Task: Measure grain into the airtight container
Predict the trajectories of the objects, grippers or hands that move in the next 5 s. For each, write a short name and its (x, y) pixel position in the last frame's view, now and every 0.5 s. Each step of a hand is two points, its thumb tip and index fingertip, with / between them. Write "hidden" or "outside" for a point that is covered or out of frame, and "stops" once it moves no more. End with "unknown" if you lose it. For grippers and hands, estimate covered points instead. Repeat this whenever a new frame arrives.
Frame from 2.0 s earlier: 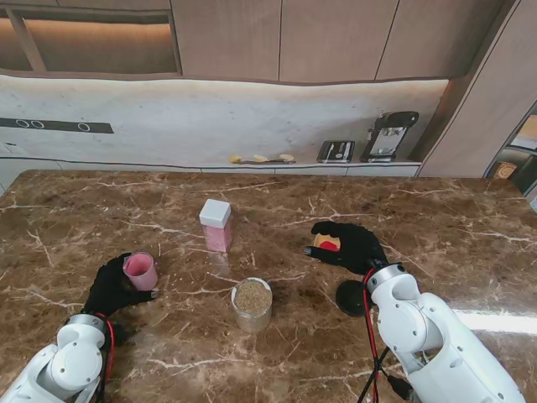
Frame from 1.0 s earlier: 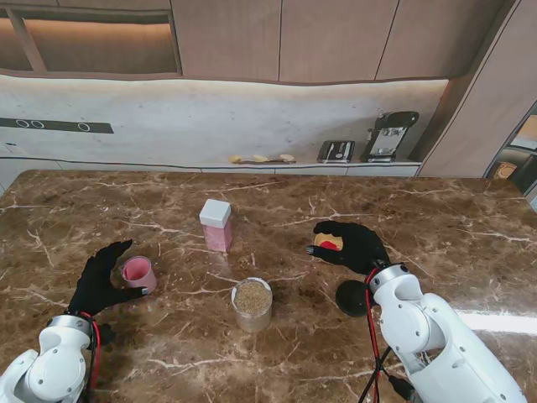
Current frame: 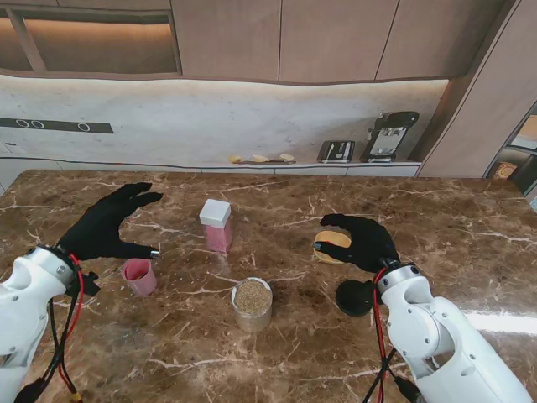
square jar with pink contents: (217, 231) (217, 231) (217, 231) (217, 231) (217, 231) (218, 231) (222, 225) (239, 210) (264, 204) (277, 204) (282, 209)
white square lid: (215, 213) (215, 213) (216, 213) (216, 213) (216, 213) (217, 212) (222, 206) (239, 189) (264, 180) (278, 179) (285, 183)
left hand: (159, 253)/(162, 196) (184, 229)/(204, 176) (208, 230)/(232, 190) (217, 233)/(246, 204) (213, 237)/(239, 219) (217, 232)/(233, 221) (224, 227)/(237, 215) (240, 212)/(254, 199) (264, 205)/(279, 191) (280, 206)/(296, 189) (287, 210)/(302, 193)
right hand: (314, 245)/(321, 222) (312, 242)/(318, 217) (313, 239)/(320, 215) (314, 239)/(321, 214) (312, 239)/(319, 216) (312, 238)/(319, 216) (308, 239)/(318, 213) (295, 238)/(310, 203) (273, 230)/(295, 190) (261, 221)/(294, 190) (260, 217)/(298, 195)

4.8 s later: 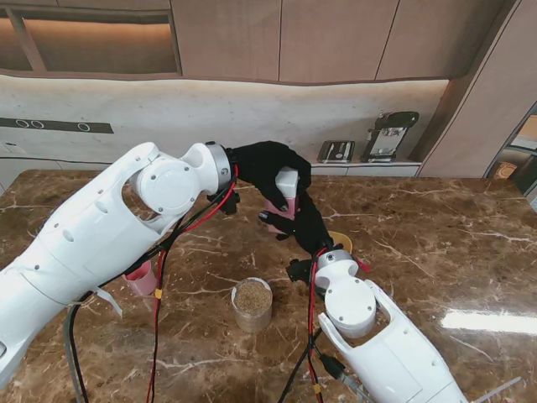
left hand: (285, 209)/(301, 192) (289, 212)/(304, 195) (292, 205)/(311, 192) (278, 194)/(313, 182) (264, 184)/(309, 181) (263, 182)/(305, 180) (296, 177)/(299, 167) (278, 171)/(304, 158) (273, 196)/(309, 176) (285, 189)/(305, 169) (269, 177)/(306, 159)
right hand: (259, 215)/(298, 192) (260, 221)/(299, 199) (260, 219)/(300, 196) (261, 220)/(301, 195) (261, 223)/(300, 196) (260, 224)/(299, 197) (258, 225)/(298, 199) (260, 224)/(300, 198) (258, 226)/(298, 199) stops

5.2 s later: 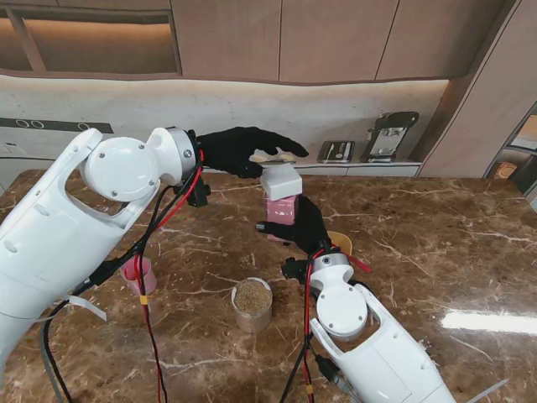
square jar with pink contents: (281, 212) (279, 214) (278, 216) (276, 217) (275, 216) (276, 214) (276, 215) (275, 218) (275, 224) stops
white square lid: (281, 181) (279, 184) (277, 185) (275, 186) (274, 184) (275, 182) (276, 184) (276, 189) (275, 196) stops
left hand: (262, 171)/(307, 154) (261, 186)/(306, 178) (275, 193)/(301, 179) (290, 196)/(297, 177) (279, 183)/(296, 168) (254, 171)/(293, 156) (257, 187)/(300, 170) (265, 199)/(302, 181) (269, 211)/(300, 189) (274, 223)/(295, 197) (279, 223)/(292, 189)
right hand: (256, 226)/(296, 197) (254, 228)/(295, 199) (253, 230)/(293, 200) (251, 232)/(291, 202) (251, 231)/(291, 201) (252, 229)/(292, 199) (251, 231)/(292, 200) (251, 234)/(291, 203) (250, 239)/(290, 208) stops

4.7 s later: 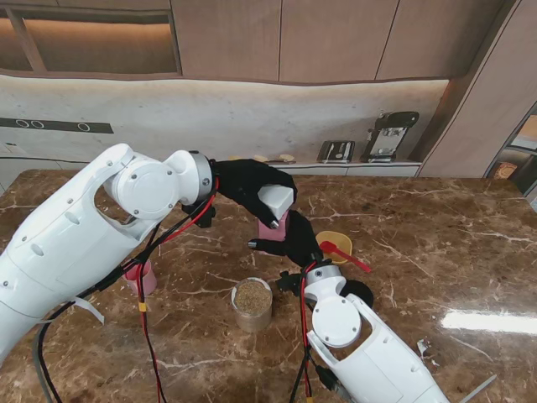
left hand: (276, 225)/(294, 199) (281, 222)/(291, 184) (284, 219)/(286, 175) (288, 208)/(282, 173) (281, 190)/(281, 167) (273, 171)/(280, 160) (253, 182)/(287, 173) (247, 191)/(291, 186) (251, 195)/(291, 188) (252, 200)/(289, 189) (253, 204)/(288, 190)

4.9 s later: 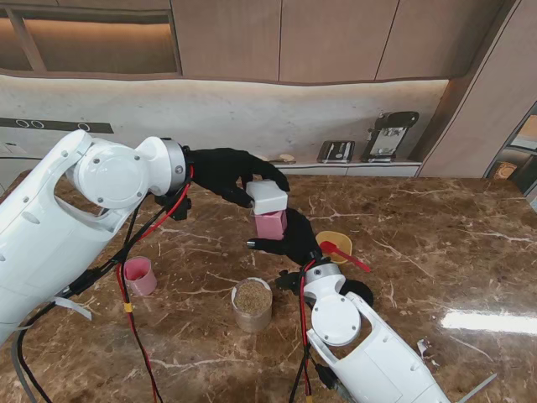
white square lid: (267, 196) (267, 197) (267, 197) (266, 198) (265, 197) (263, 196) (260, 196) (261, 196) (263, 194) (262, 189) (247, 178)
left hand: (253, 204)/(288, 190) (253, 205)/(289, 190) (253, 206)/(289, 190) (252, 208)/(287, 192) (251, 208)/(288, 189) (249, 208)/(285, 187) (250, 214)/(282, 187) (253, 218)/(278, 185) (259, 218)/(274, 181) (260, 212)/(268, 173) (248, 201)/(251, 162)

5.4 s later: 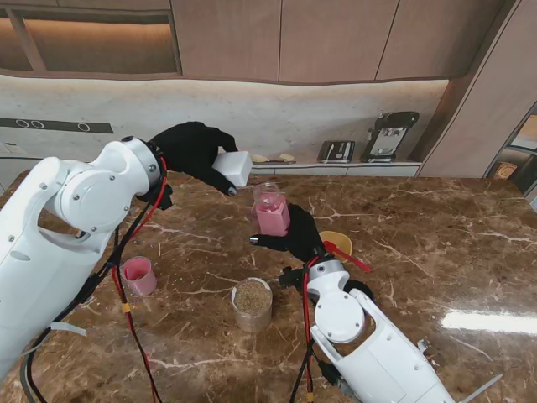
square jar with pink contents: (272, 216) (274, 216) (276, 216) (278, 217) (279, 217) (280, 217) stops
white square lid: (232, 169) (220, 181) (208, 193) (199, 205) (206, 216) (213, 225) (214, 233) (214, 241) (211, 246) stops
left hand: (233, 192)/(234, 153) (222, 202)/(223, 166) (211, 213)/(210, 180) (202, 223)/(201, 193) (207, 233)/(207, 204) (215, 241)/(213, 212) (216, 248)/(214, 220) (216, 255)/(214, 228) (212, 260)/(211, 233) stops
right hand: (250, 239)/(287, 205) (252, 240)/(289, 205) (254, 240)/(291, 206) (256, 241)/(292, 207) (257, 242)/(293, 208) stops

